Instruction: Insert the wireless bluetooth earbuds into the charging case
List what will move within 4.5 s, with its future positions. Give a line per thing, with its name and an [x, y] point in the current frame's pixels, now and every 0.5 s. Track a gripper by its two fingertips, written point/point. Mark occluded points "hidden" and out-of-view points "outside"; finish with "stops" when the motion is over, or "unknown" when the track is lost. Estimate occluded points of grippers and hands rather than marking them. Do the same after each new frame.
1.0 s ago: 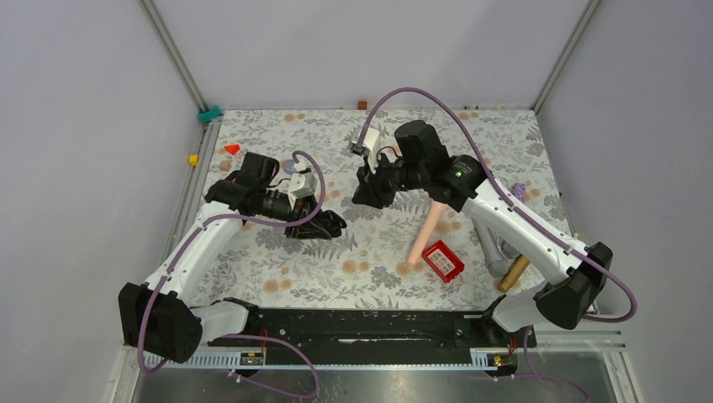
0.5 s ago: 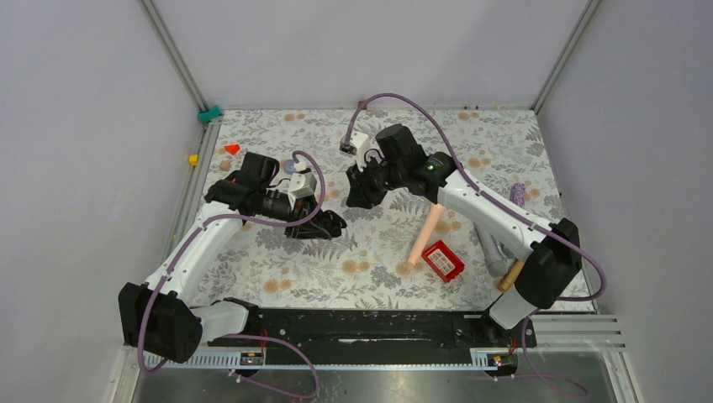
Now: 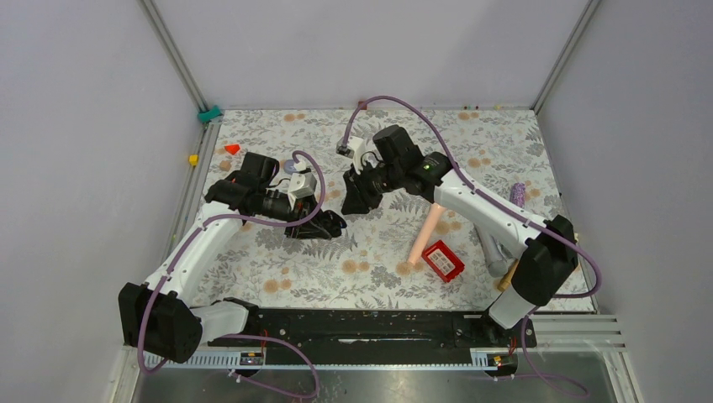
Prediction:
black earbud charging case: [336, 224] [336, 224] [334, 226] [333, 221] [347, 199] [368, 177] [375, 170] stops
robot's left gripper: [334, 229]/[333, 235] [334, 229]/[333, 235] [334, 229]/[333, 235] [333, 226]/[333, 233] [338, 202]/[340, 207] [370, 185]/[374, 186] [370, 177]/[379, 175] [352, 180]/[371, 175] [285, 146]/[304, 156] [253, 192]/[273, 203]
robot's right gripper: [342, 212]/[345, 207] [339, 217]/[341, 212] [340, 221]/[341, 216] [363, 205]/[377, 174] [422, 207]/[446, 177] [437, 198]/[467, 173] [435, 200]/[463, 175] [438, 199]/[468, 174] [450, 195]/[485, 174] [461, 196]/[499, 182]

